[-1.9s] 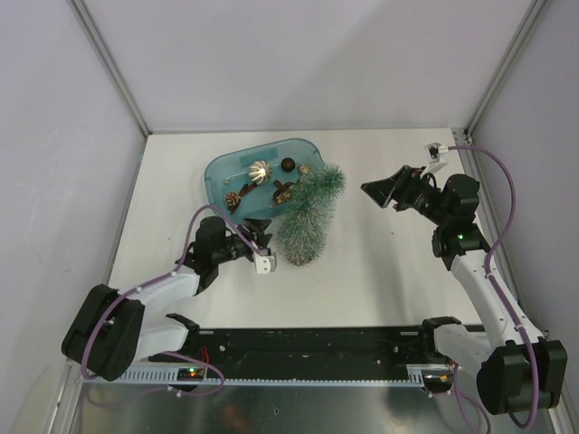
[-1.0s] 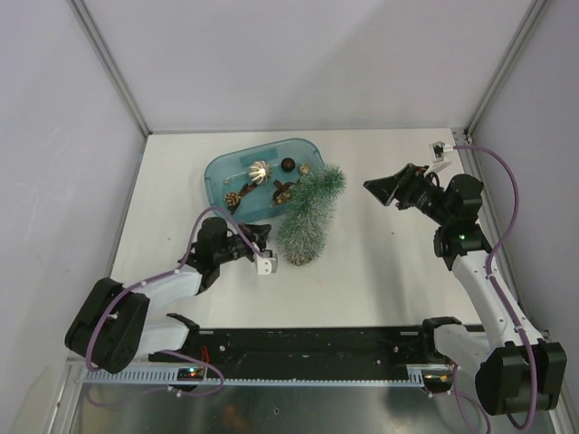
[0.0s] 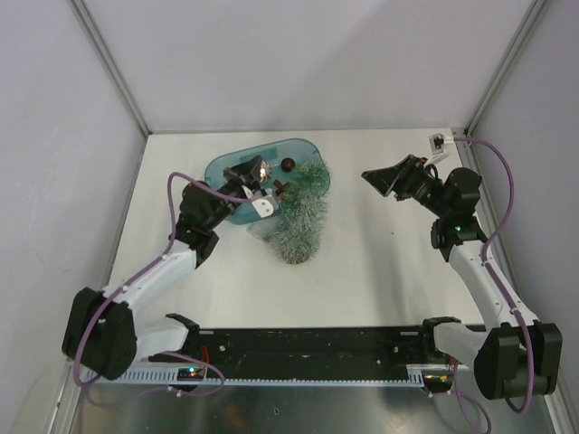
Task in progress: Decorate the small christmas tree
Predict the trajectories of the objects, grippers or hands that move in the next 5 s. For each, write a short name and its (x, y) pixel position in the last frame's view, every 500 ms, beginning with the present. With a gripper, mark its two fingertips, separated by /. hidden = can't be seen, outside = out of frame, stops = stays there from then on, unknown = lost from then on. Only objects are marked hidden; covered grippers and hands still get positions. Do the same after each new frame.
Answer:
robot's left gripper: (262, 157)/(262, 157) (298, 164)/(298, 164) (305, 184)/(305, 184) (304, 184)/(304, 184) (302, 185)/(302, 185) (302, 187)/(302, 187) stops
robot's right gripper: (364, 172)/(376, 173) (348, 166)/(357, 167) (319, 146)/(323, 148) (300, 140)/(302, 142) (285, 144)/(287, 144) (293, 146)/(290, 144) (292, 150)/(288, 148) (279, 144)/(282, 141) (280, 141)/(285, 141) (280, 123)/(284, 124) (280, 122)/(282, 122)

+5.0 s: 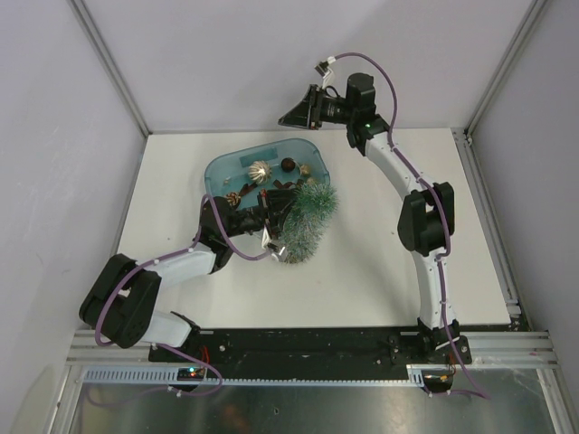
robot's left gripper: (302, 191)/(302, 191) (302, 191)/(302, 191) (302, 191)/(302, 191) (301, 186)/(302, 194) (279, 184)/(286, 200) (249, 185)/(261, 202) (236, 184)/(253, 206) (234, 181)/(252, 206) (239, 183)/(252, 217) (222, 223)/(230, 253) (224, 241)/(229, 268)
robot's right gripper: (280, 121)/(282, 122) (280, 120)/(281, 120) (281, 126)/(281, 126) (281, 128)/(281, 128) (314, 106)/(314, 106) (350, 111)/(350, 111) (397, 160)/(397, 160) (407, 196)/(407, 196) (400, 208)/(401, 209) (382, 199)/(393, 201) (378, 196)/(388, 197)

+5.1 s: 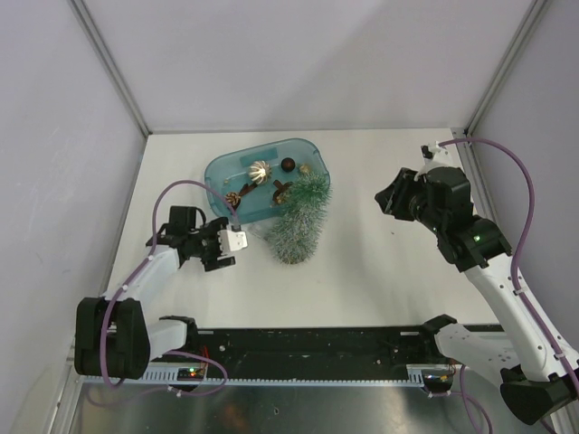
robot's left gripper: (224, 235)/(228, 260) (225, 246)/(225, 246) (219, 209)/(219, 209) (246, 198)/(246, 198) (260, 179)/(260, 179) (264, 177)/(264, 177) (267, 179)/(267, 179) (268, 179)/(268, 179) (269, 171)/(267, 186) (253, 176)/(251, 198) (257, 207)/(253, 227)
robot's right gripper: (378, 195)/(388, 197) (378, 195)/(385, 196) (379, 182)/(385, 183) (346, 168)/(359, 169) (306, 135)/(316, 135) (271, 133)/(278, 128) (267, 155)/(274, 149) (264, 155)/(267, 153) (270, 149)/(270, 149) (298, 127)/(298, 127) (393, 127)/(393, 127)

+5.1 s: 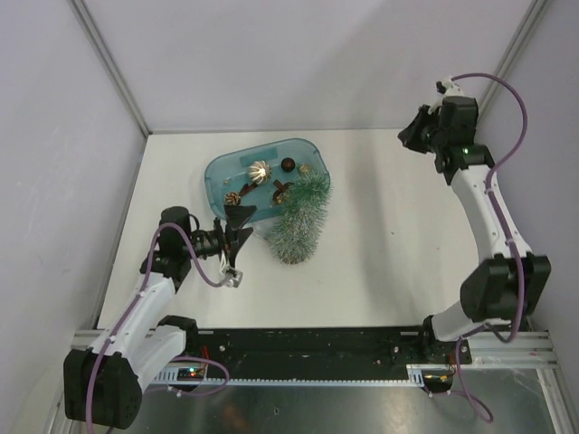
robot's left gripper: (257, 210)/(254, 229) (251, 203)/(251, 229) (243, 186)/(253, 218) (249, 189)/(260, 222) (252, 195)/(263, 229) (277, 211)/(284, 246) (280, 201)/(292, 234) (284, 211)/(295, 242) (289, 222)/(294, 240) (289, 227)/(291, 234) (286, 224)/(289, 232)
robot's right gripper: (400, 135)/(400, 135) (389, 196)/(389, 196) (352, 282)/(352, 282) (304, 263)/(304, 263) (266, 225)/(266, 225) (253, 234)/(253, 234) (251, 212)/(251, 212) (252, 186)/(252, 186) (262, 172)/(262, 172) (290, 164)/(290, 164) (300, 156)/(300, 156)

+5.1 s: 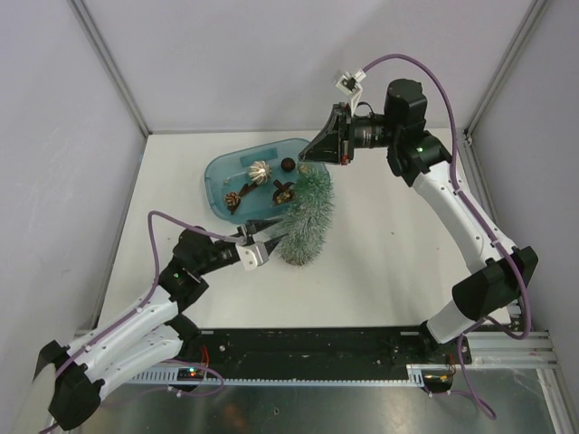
large ribbed gold bauble: (260, 172) (260, 172) (260, 172) (260, 172) (260, 172) (260, 172) (260, 172) (260, 172) (260, 168) (260, 163) (260, 158)
robot's left gripper: (283, 220)/(288, 232) (278, 214)/(285, 230) (277, 213)/(284, 230) (269, 205)/(282, 228) (251, 186)/(274, 210) (228, 167)/(257, 185) (221, 166)/(247, 178) (232, 171)/(255, 181) (250, 161)/(271, 169) (254, 169)/(272, 177) (253, 160)/(271, 169)
robot's right gripper: (299, 157)/(299, 157) (311, 164)/(311, 164) (328, 172)/(330, 171) (332, 181)/(340, 176) (355, 177)/(367, 172) (364, 176)/(376, 172) (363, 172)/(378, 172) (357, 176)/(373, 177) (353, 175)/(370, 176) (357, 174)/(374, 175) (360, 173)/(377, 174)

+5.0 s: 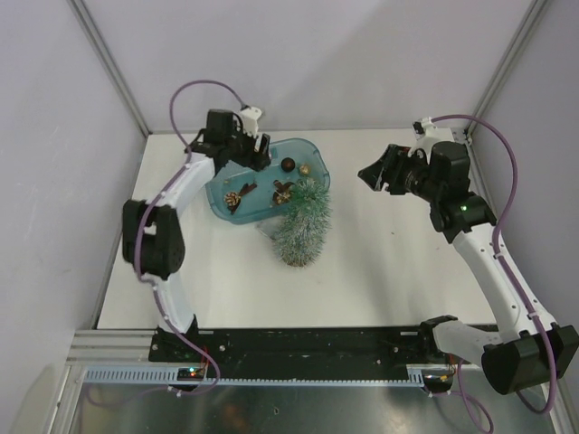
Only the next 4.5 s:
large ribbed gold bauble: (260, 157) (241, 150) (229, 186) (232, 210) (253, 212) (277, 212) (285, 214) (283, 219) (275, 242) (272, 252)
robot's left gripper: (251, 153)/(270, 162) (237, 134)/(254, 151) (229, 162)/(236, 202) (224, 185)/(228, 231) (263, 194)/(253, 237) (288, 199)/(279, 237) (289, 197)/(283, 234) (287, 201)/(282, 238) (279, 225)/(273, 262) (275, 237)/(271, 271)

